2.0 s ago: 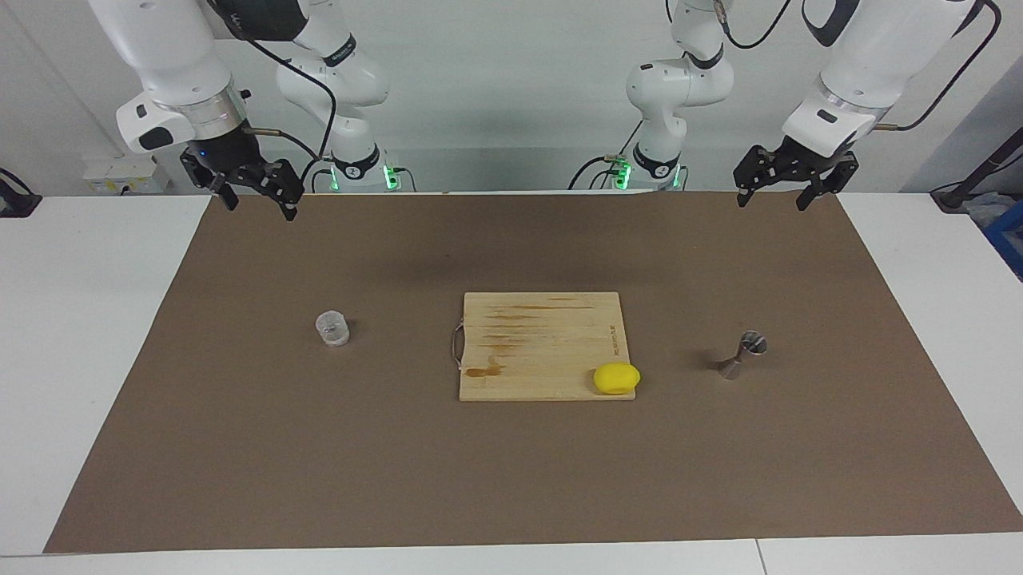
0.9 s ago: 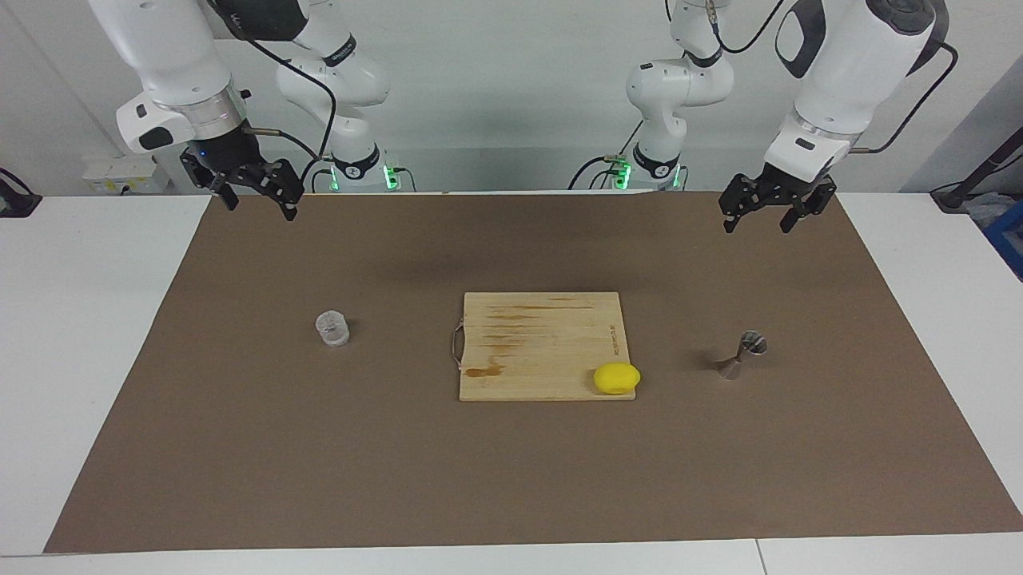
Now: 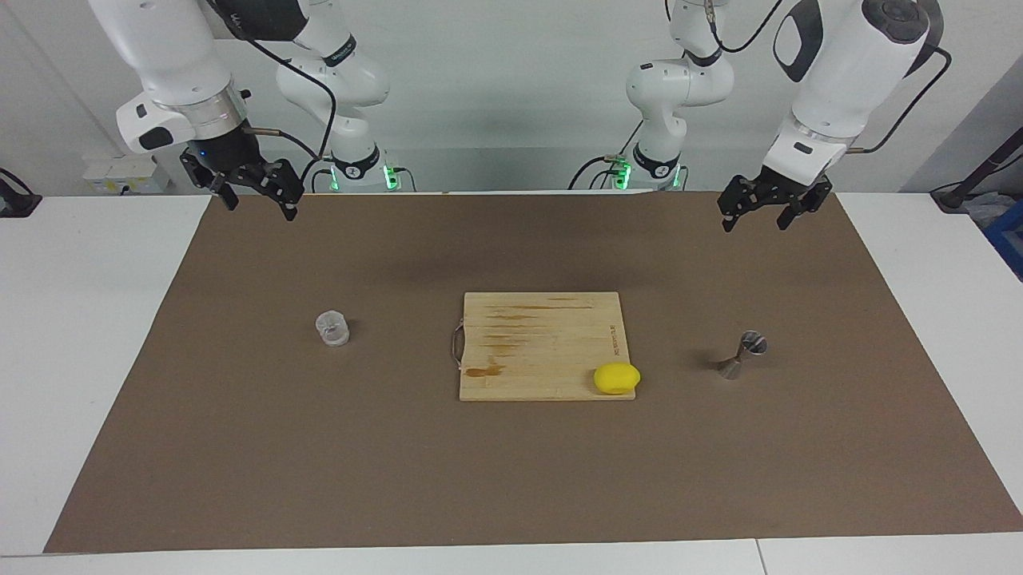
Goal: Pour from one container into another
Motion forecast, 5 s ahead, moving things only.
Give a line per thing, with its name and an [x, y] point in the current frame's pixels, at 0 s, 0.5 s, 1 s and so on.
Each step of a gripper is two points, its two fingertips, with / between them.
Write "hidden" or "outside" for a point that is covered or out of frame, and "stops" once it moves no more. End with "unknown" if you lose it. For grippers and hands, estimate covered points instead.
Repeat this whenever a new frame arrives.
robot's left gripper: [730, 227]/[781, 226] [713, 235]/[746, 229] [713, 266]/[727, 249] [759, 277]/[752, 249] [782, 308]/[764, 270] [782, 335]/[758, 292] [791, 353]/[762, 310] [775, 353]/[751, 312] [772, 354]/[749, 314] [769, 360]/[746, 320] [764, 360]/[742, 320]

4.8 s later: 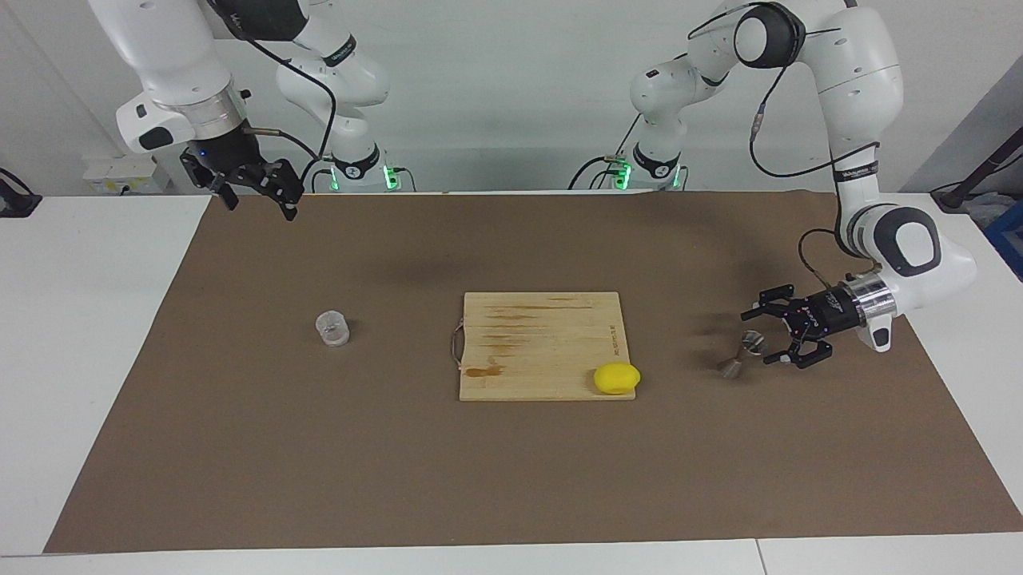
metal jigger: [742, 355] [742, 355] [742, 355] [742, 355] [741, 354] [740, 353] [739, 352] [714, 338] [680, 320] [612, 306] [559, 315]
robot's left gripper: [767, 360]/[745, 321] [761, 359]/[741, 321] [759, 359]/[739, 321] [756, 360]/[736, 323] [750, 356]/[735, 329] [748, 354]/[736, 332] [744, 353]/[733, 332] [731, 339]/[722, 318] [676, 312]/[670, 290] [615, 307]/[608, 283] [553, 320]/[542, 296]
robot's right gripper: [236, 205]/[290, 215] [236, 205]/[290, 215] [236, 205]/[290, 215] [236, 205]/[290, 215] [236, 205]/[290, 215] [236, 205]/[290, 215] [236, 205]/[290, 215] [236, 205]/[290, 215] [235, 205]/[288, 216] [244, 209]/[283, 233] [260, 238]/[273, 274]

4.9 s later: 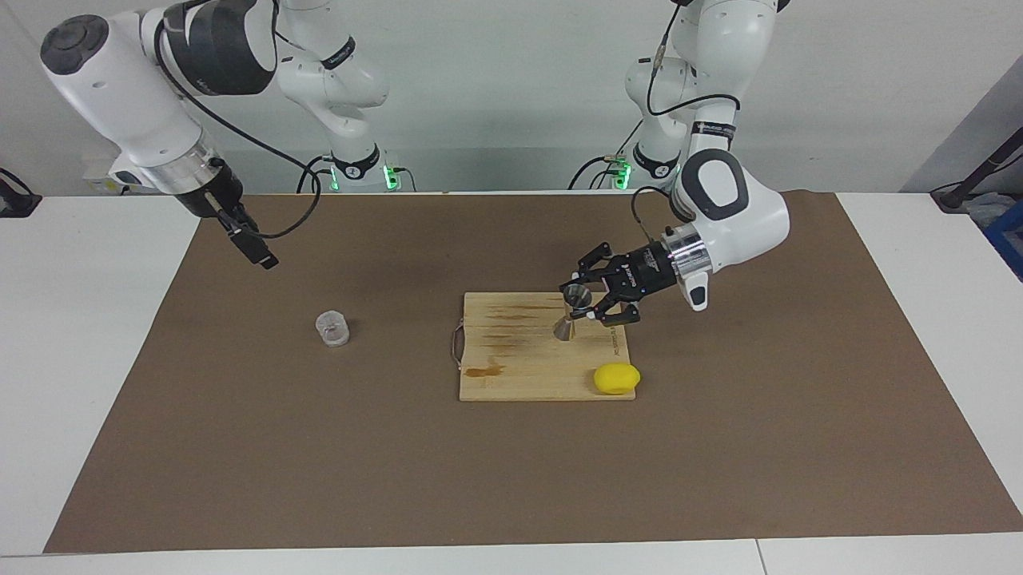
metal jigger: [571, 313] [509, 323] [502, 328] [502, 329] stops
small clear cup: [332, 327] [332, 327] [332, 327] [332, 327] [332, 327] [333, 327] [338, 326] [347, 322] [376, 327] [398, 332] [448, 334]
robot's left gripper: [564, 318]/[554, 294] [512, 329]/[500, 307] [500, 332]/[488, 311] [501, 334]/[490, 314] [502, 336]/[491, 317] [501, 336]/[490, 316] [511, 341]/[490, 305] [502, 333]/[482, 296] [503, 302]/[486, 265] [577, 297]/[567, 266] [632, 271]/[646, 253]
robot's right gripper: [255, 233]/[272, 267] [271, 266]/[274, 306] [287, 305]/[285, 345] [313, 320]/[311, 357] [329, 315]/[330, 351] [333, 314]/[336, 348] [345, 318]/[348, 337] [355, 314]/[357, 334] [382, 327]/[383, 348] [418, 328]/[415, 352] [452, 333]/[451, 356]

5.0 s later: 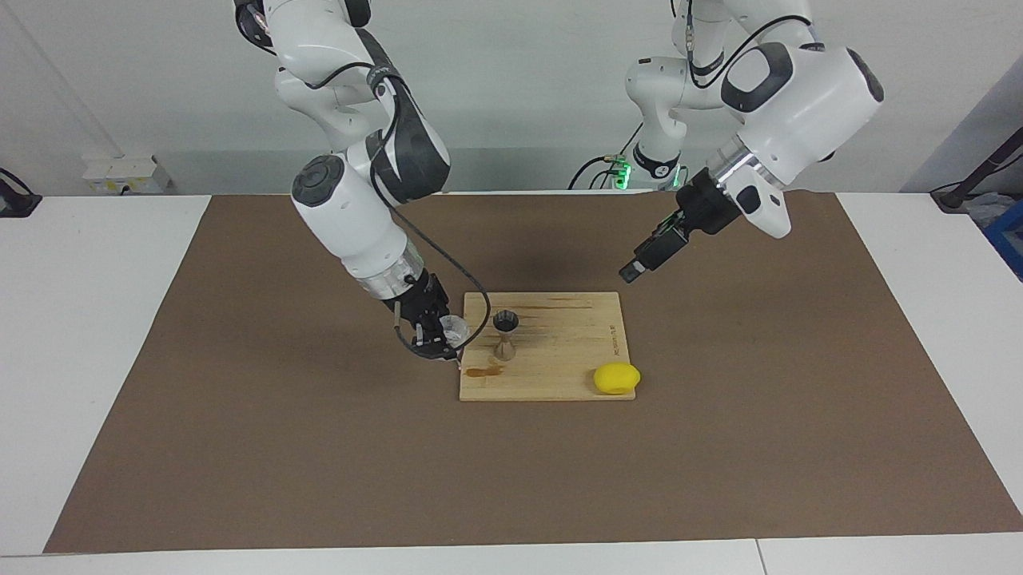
small clear cup: [452, 334] [455, 330] [469, 327] [476, 325] [474, 326] [473, 327] [474, 327] stops
robot's left gripper: [635, 267]/[651, 250] [704, 251]/[744, 244] [729, 222]/[777, 219] [736, 209]/[783, 206] [737, 210]/[785, 207] [747, 210]/[798, 211] [748, 210]/[800, 212] [750, 209]/[802, 211] stops
robot's right gripper: [453, 333]/[453, 355] [458, 322]/[463, 343] [469, 317]/[477, 337] [477, 316]/[488, 335] [472, 322]/[485, 340] stops

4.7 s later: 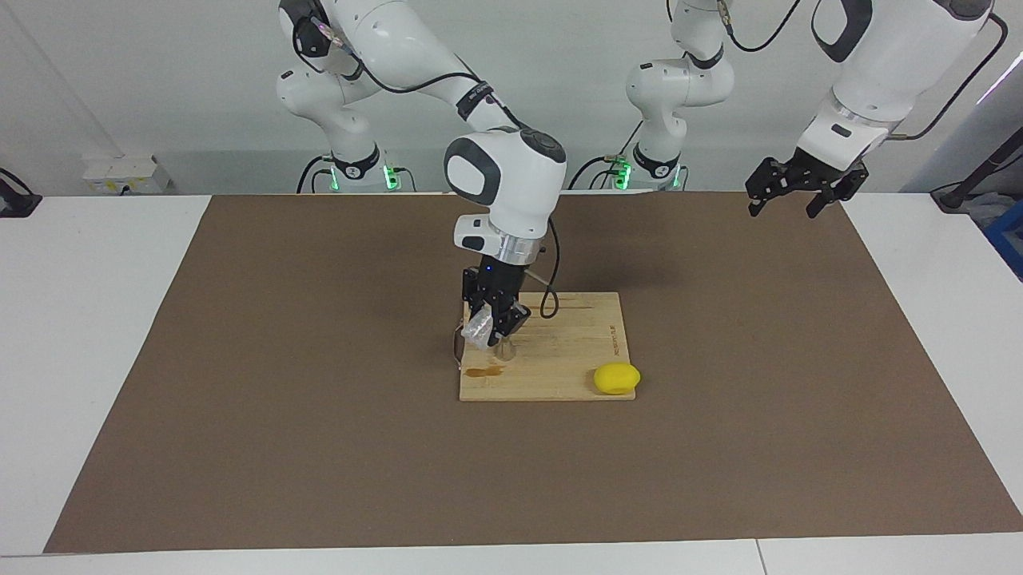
small clear cup: [481, 326] [481, 324] [480, 323] [469, 329] [447, 334] [414, 333] [375, 331] [328, 329] stops
robot's right gripper: [473, 327]/[490, 343] [470, 326]/[487, 342] [479, 321]/[494, 338] [470, 324]/[482, 343] [447, 329]/[453, 351] [406, 329]/[409, 350] [358, 323]/[358, 342] [328, 322]/[327, 340] [321, 313]/[317, 346] [283, 283]/[292, 311] [300, 262]/[337, 280]

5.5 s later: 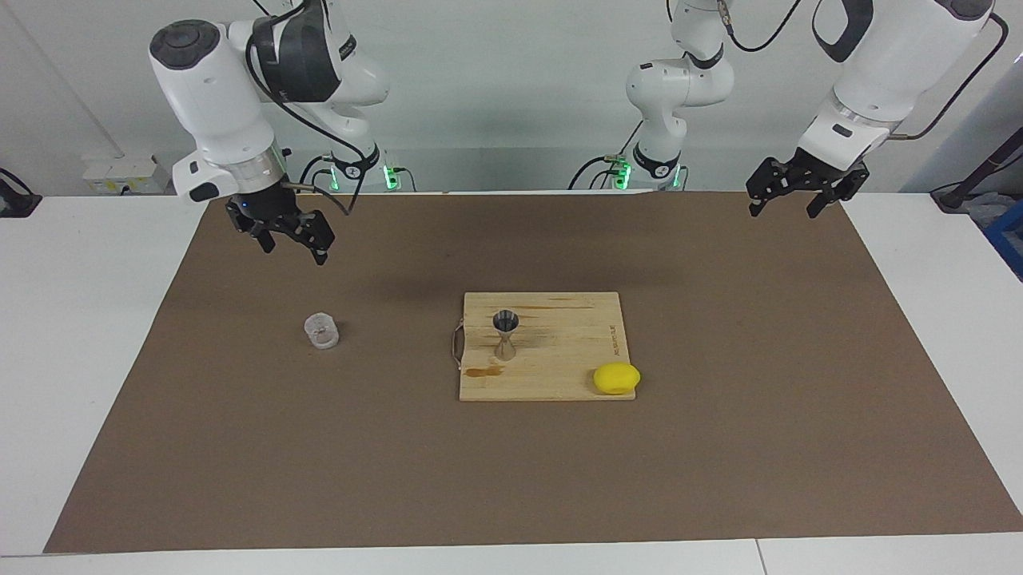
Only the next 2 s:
robot's right gripper: [257, 243]/[308, 252] [235, 219]/[288, 228] [231, 206]/[287, 211] [238, 212]/[297, 216] [243, 212]/[300, 220]

